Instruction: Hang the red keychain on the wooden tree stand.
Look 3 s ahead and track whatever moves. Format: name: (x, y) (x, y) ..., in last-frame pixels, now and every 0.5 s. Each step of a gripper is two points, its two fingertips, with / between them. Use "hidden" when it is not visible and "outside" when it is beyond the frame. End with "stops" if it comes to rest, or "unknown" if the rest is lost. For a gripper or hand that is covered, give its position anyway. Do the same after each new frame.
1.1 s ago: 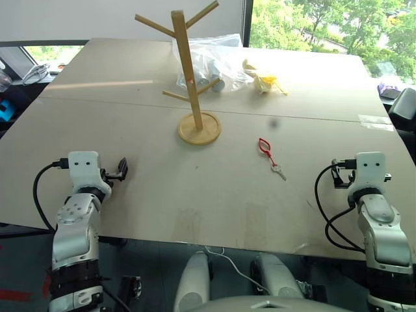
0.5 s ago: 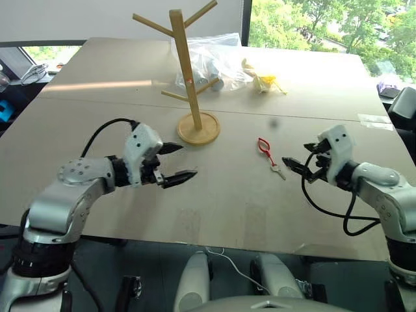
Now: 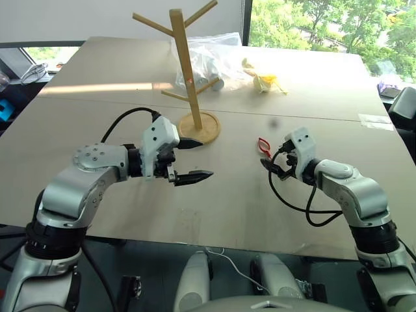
red keychain with key: (271, 157) (270, 158) (261, 149) (219, 103) (201, 92) (197, 96) (198, 101)
left gripper: (214, 173)/(203, 144) (213, 172)/(202, 144) (203, 162)/(189, 138) (171, 123)/(150, 113) (159, 110)/(137, 102) (156, 107)/(132, 100) (156, 107)/(131, 99)
right gripper: (260, 159)/(281, 147) (264, 159)/(275, 151) (260, 147)/(264, 144) (222, 101)/(226, 97) (204, 92)/(208, 88) (199, 98)/(203, 93) (202, 107)/(206, 100)

